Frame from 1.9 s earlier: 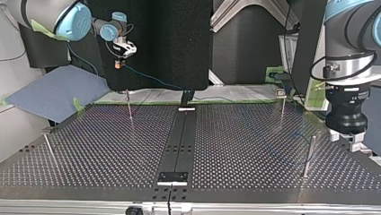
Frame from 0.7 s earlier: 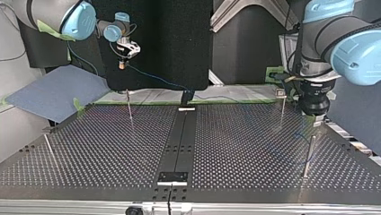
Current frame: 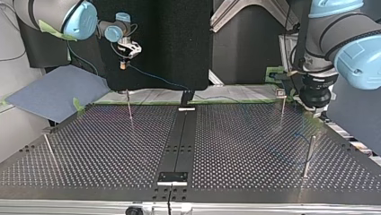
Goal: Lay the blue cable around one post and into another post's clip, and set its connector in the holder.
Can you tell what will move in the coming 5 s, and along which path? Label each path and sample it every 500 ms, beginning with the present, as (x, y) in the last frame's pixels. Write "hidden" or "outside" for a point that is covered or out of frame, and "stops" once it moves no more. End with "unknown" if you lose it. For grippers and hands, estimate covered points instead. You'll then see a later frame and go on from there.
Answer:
robot's left gripper: (312, 110) (311, 108) (311, 108) (306, 107) (285, 100) (249, 87) (232, 71) (226, 54) (215, 44) (197, 49) (188, 58)

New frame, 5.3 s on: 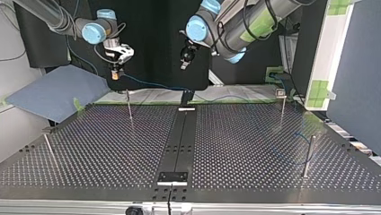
robot's left gripper: (183, 65) (175, 77) (171, 87) (171, 92) (180, 81) (185, 74) (185, 73) (180, 84) (178, 86) stops
robot's right gripper: (118, 75) (110, 80) (106, 77) stops

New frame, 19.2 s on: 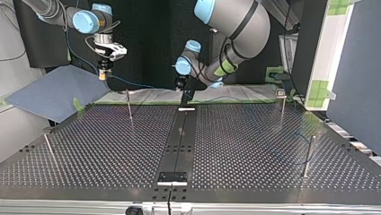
blue cable: (248, 112) (248, 112) (248, 112) (248, 112) (243, 110) (237, 109) (234, 108) stops
robot's left gripper: (177, 91) (177, 90) (178, 90) (177, 89) (171, 84) (161, 81) (154, 81) (155, 82) (157, 83) stops
robot's right gripper: (105, 76) (107, 76) (108, 75) (108, 75) (105, 73) (102, 72) (96, 70) (86, 69) (80, 74) stops

